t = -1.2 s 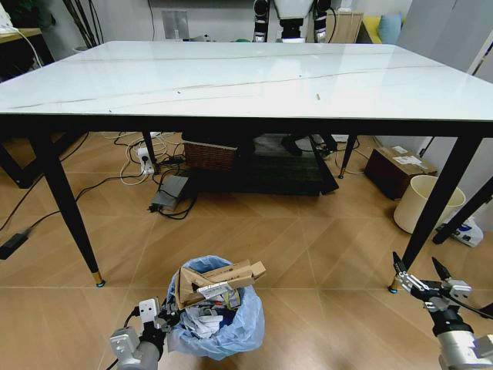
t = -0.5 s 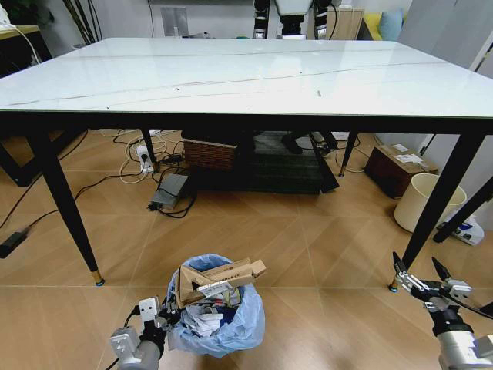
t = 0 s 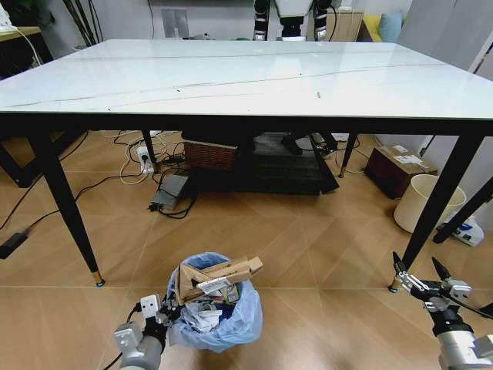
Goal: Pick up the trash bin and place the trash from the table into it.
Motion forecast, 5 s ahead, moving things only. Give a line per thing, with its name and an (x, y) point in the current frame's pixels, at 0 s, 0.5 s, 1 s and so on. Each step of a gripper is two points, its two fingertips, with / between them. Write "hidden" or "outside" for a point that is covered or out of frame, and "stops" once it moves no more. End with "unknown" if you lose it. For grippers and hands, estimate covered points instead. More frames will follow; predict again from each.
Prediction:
folded brown cardboard: (213, 278) (215, 281) (215, 281) (215, 282) (214, 283) (211, 282) (213, 282) (224, 285) (230, 284) (229, 284) (223, 286)
robot's left gripper: (175, 291)/(175, 291) (178, 294)/(178, 294) (178, 297)/(178, 297) (178, 298)/(178, 298) (177, 300)/(177, 299) (176, 301)/(176, 300) (175, 300)/(179, 299) (170, 301)/(185, 295) (164, 304)/(190, 294) (161, 305)/(188, 295) (156, 302)/(183, 293)

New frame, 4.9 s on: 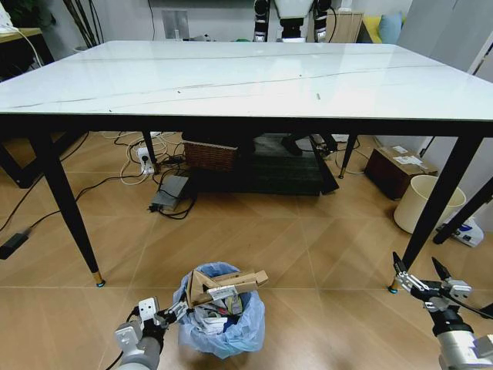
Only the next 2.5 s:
robot's left gripper: (156, 303)/(184, 294) (153, 301)/(181, 292) (143, 294)/(175, 287) (132, 277)/(167, 273) (126, 265)/(162, 263) (123, 263)/(161, 262)

